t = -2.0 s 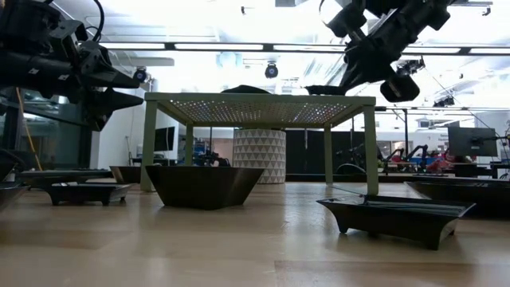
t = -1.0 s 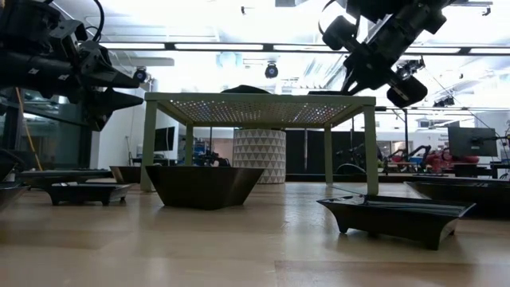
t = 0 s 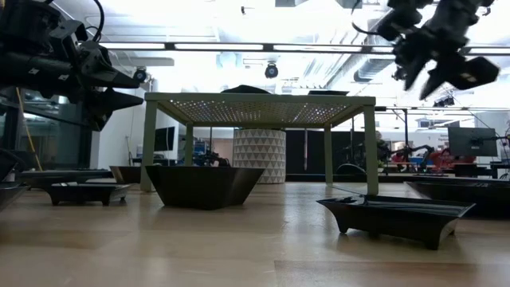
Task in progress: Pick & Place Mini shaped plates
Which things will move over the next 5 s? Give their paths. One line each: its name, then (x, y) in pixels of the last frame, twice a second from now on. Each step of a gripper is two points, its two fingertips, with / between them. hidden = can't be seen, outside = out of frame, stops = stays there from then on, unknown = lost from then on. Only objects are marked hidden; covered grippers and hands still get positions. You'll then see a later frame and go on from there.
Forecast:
small black rectangular dish: hidden hidden hidden hidden hidden hidden hidden hidden hidden (508, 147) (477, 106)
robot's right gripper: (406, 91)/(419, 99) (474, 89)/(473, 100) outside/(505, 120) (497, 138)/(506, 142) outside outside outside outside outside outside (490, 94)/(490, 94)

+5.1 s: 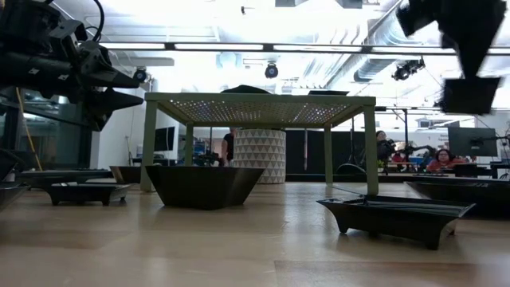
small black rectangular dish: (469, 96) (391, 75) (345, 63) (332, 58) (325, 58) (324, 69) (331, 79) (328, 84) (328, 90) stops
robot's right gripper: (472, 84)/(472, 84) (393, 56)/(393, 56) (356, 55)/(356, 55) (348, 54)/(348, 54) (340, 52)/(340, 52) (342, 66)/(342, 66) (346, 80)/(346, 80) (341, 86)/(341, 86) (343, 91)/(343, 91) stops

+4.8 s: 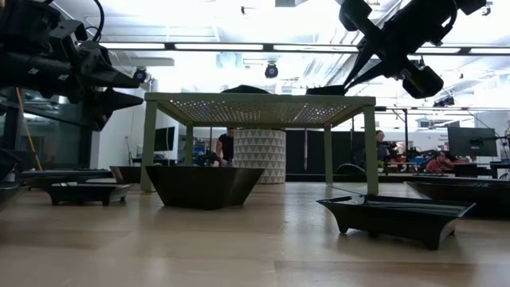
robot's right gripper: (343, 90)/(342, 89) (346, 89)/(340, 83) (349, 83)/(344, 75) (360, 74)/(361, 70) (384, 88)/(386, 94) (450, 104)/(453, 112) (499, 122)/(502, 129) outside outside outside outside

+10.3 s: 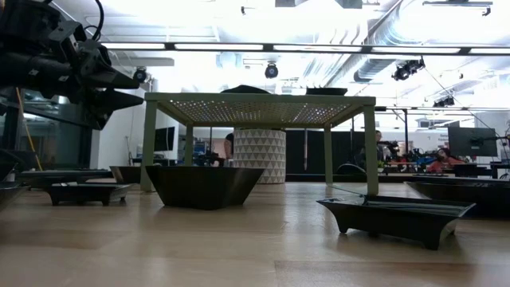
black square bowl: hidden hidden (478, 82) (399, 71) (300, 58) (283, 66) (281, 68) (282, 70) (284, 72) (285, 75) (282, 81)
robot's right gripper: outside outside outside (402, 52)/(402, 52) (317, 57)/(317, 57) (300, 70)/(300, 70) (300, 70)/(300, 70) (303, 70)/(303, 70) (310, 72)/(310, 72) (304, 81)/(304, 81) (301, 86)/(301, 86)

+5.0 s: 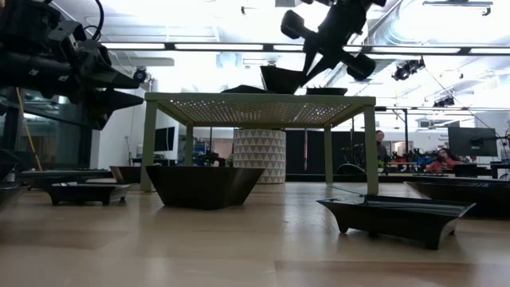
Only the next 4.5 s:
black square bowl: (282, 81) (283, 89) (282, 91) (283, 92) (283, 92) (284, 92) (283, 94) hidden hidden hidden
robot's right gripper: (301, 86)/(301, 86) (302, 94)/(302, 94) (302, 95)/(301, 94) (302, 94)/(301, 93) (304, 95)/(303, 95) (304, 95)/(303, 95) (302, 94)/(301, 94) (306, 97)/(298, 92) (314, 83)/(306, 79) (356, 72)/(349, 73)

